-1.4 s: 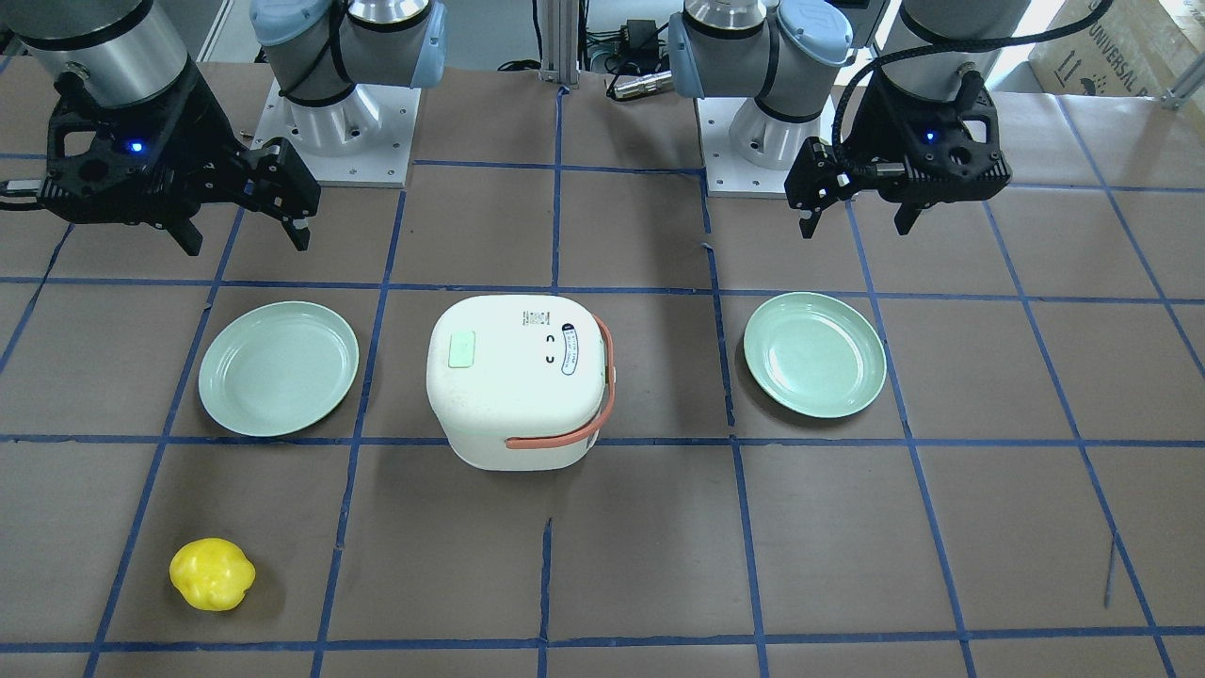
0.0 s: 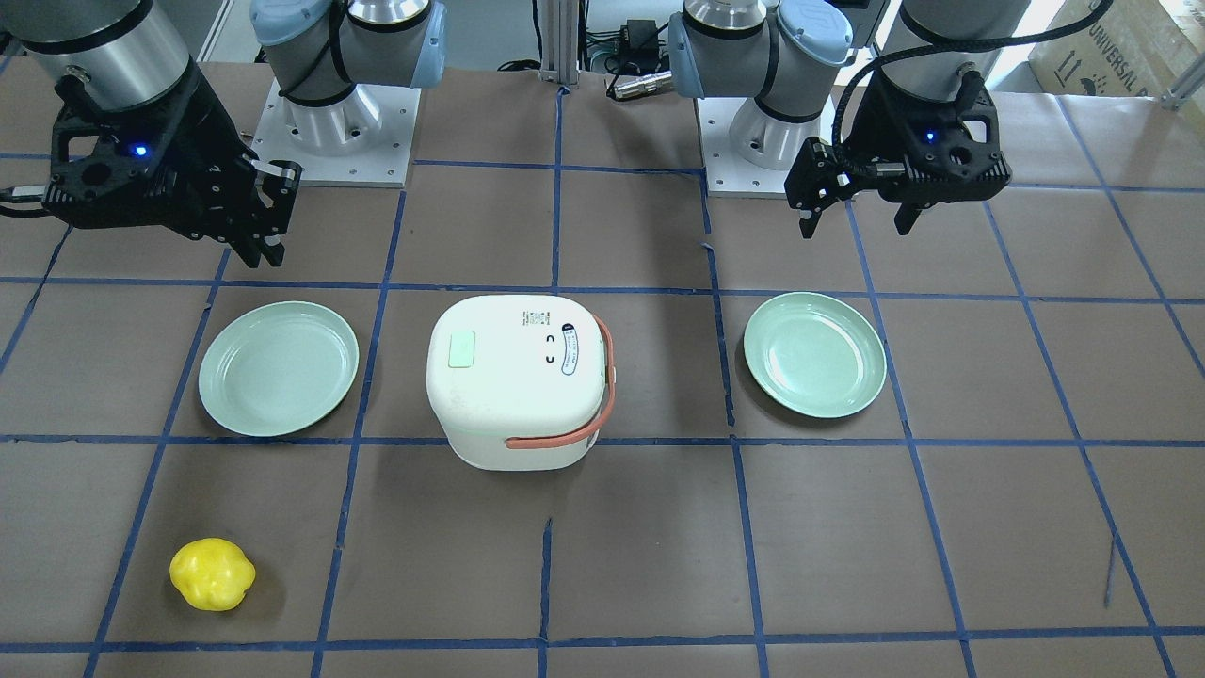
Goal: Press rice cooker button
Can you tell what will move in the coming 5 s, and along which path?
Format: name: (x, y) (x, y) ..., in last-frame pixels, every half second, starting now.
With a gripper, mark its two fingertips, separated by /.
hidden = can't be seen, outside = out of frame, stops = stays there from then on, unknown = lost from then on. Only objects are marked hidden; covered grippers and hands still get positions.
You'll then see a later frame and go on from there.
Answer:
robot's right gripper: (286, 259)/(249, 262) (326, 276)/(325, 277) (384, 311)/(384, 311) (414, 331)/(414, 331) (443, 340)/(443, 340) (454, 339)/(454, 340) (460, 343)/(459, 343) (465, 350)/(465, 350) (463, 353)/(463, 353) (465, 361)/(464, 361) (465, 362)/(465, 362)

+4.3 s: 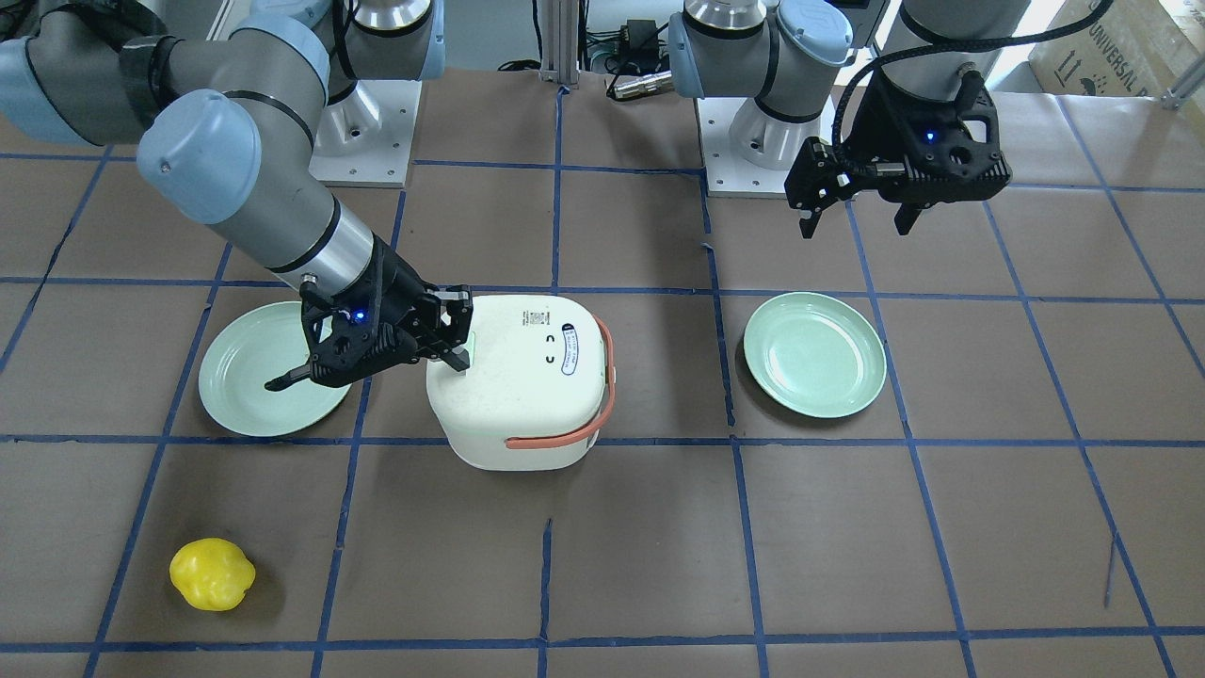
robot's right gripper: (464, 359)/(464, 359) (465, 362)/(465, 362) (465, 364)/(465, 364) (465, 367)/(465, 367) (471, 350)/(451, 358) (458, 293)/(385, 319) (370, 276)/(270, 293) (301, 277)/(196, 282) (292, 255)/(191, 256) (299, 255)/(199, 257) (304, 246)/(205, 248)

